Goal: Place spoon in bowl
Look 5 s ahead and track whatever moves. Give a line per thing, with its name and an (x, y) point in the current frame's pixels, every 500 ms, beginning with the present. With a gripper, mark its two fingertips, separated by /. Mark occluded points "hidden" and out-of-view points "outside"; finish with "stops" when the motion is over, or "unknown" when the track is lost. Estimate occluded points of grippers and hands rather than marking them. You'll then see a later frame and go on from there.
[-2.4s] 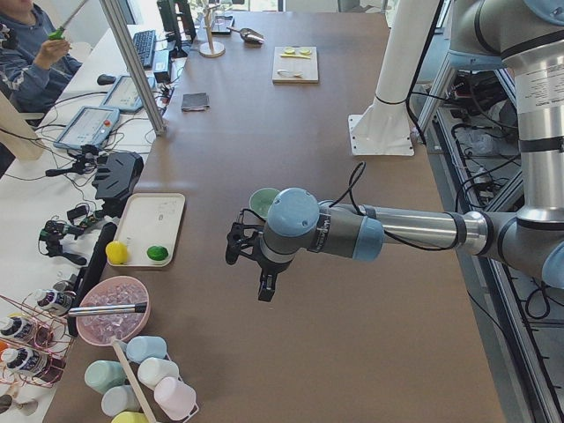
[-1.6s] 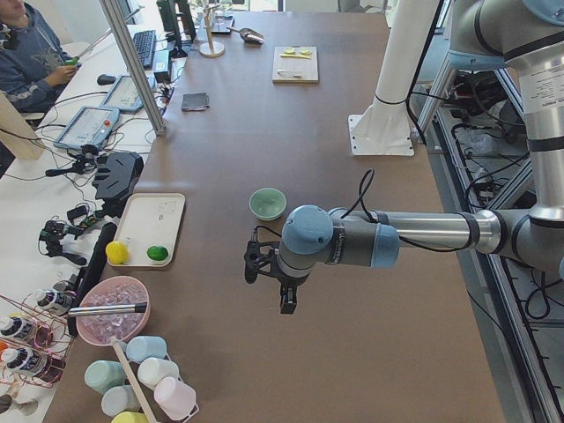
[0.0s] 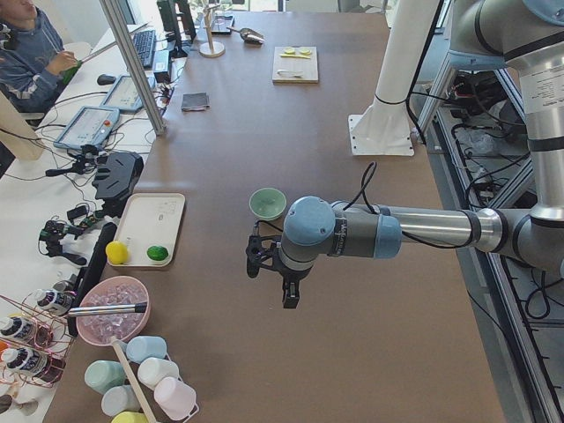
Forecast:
green bowl: (267, 204) (267, 204) (267, 204) (267, 204) (267, 204) (267, 204) (268, 196) (270, 184) (271, 140) (275, 126) (279, 123)
robot's left gripper: (286, 300)/(287, 266) (282, 297)/(284, 263) (274, 283)/(278, 251) (256, 236)/(258, 209) (255, 220)/(255, 197) (263, 226)/(265, 206) (268, 226)/(270, 213) (270, 206)/(271, 205) (271, 151)/(271, 150) (282, 132)/(282, 131) (282, 135)/(282, 135)
robot's right gripper: (287, 2)/outside (287, 2)/outside (287, 2)/outside (288, 3)/outside (289, 4)/(287, 0) (290, 4)/(287, 1) (289, 4)/(287, 1) (288, 2)/outside (285, 6)/(283, 3) (280, 33)/(279, 27) (284, 52)/(284, 45)

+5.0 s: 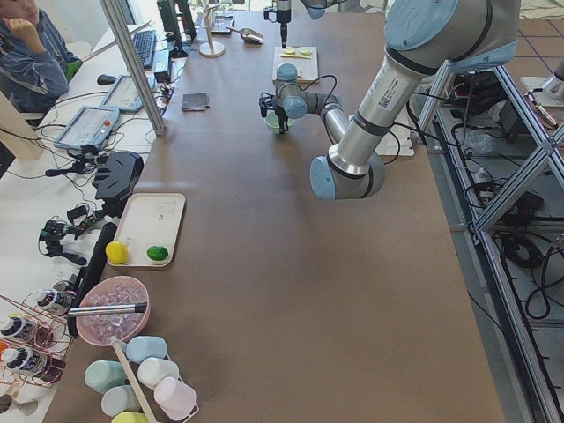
white spoon: (289, 73) hidden hidden hidden hidden (289, 73) (282, 83) (275, 101) (273, 112) (273, 117) (273, 123)
robot's left gripper: (282, 135)/(282, 134) (282, 136)/(282, 135) (283, 137)/(282, 131) (285, 137)/(282, 122) (284, 140)/(281, 124) (278, 140)/(276, 124) (268, 158)/(268, 140) (258, 187)/(262, 167) (256, 192)/(261, 172) (252, 197)/(256, 176) (236, 222)/(244, 200)
robot's right gripper: (284, 51)/(284, 44) (285, 63)/(285, 56) (284, 71)/(284, 64) (285, 75)/(286, 68) (287, 77)/(287, 72) (286, 76)/(287, 75) (276, 84)/(276, 83) (265, 106)/(266, 105) (264, 113)/(265, 112) (260, 110)/(265, 105) (258, 69)/(262, 63)

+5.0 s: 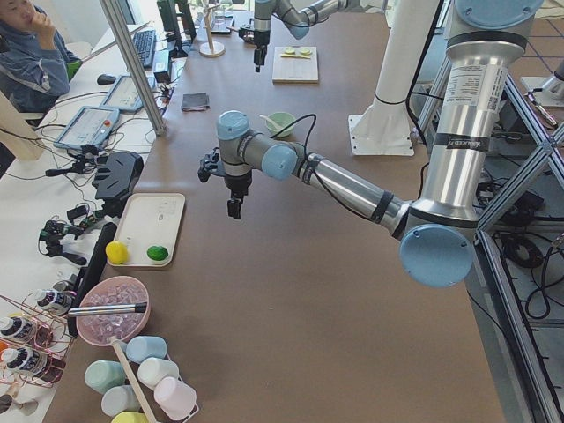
robot's left gripper: (237, 219)/(245, 197) (227, 259)/(240, 234) (240, 285)/(254, 256) (250, 295)/(263, 265) (260, 303)/(271, 271) stops
robot's right gripper: (258, 73)/(262, 67) (265, 33)/(265, 27) (273, 12)/(271, 6) (281, 8)/(278, 2) (284, 7)/(281, 1) (284, 5)/outside (284, 4)/outside (284, 2)/outside stops

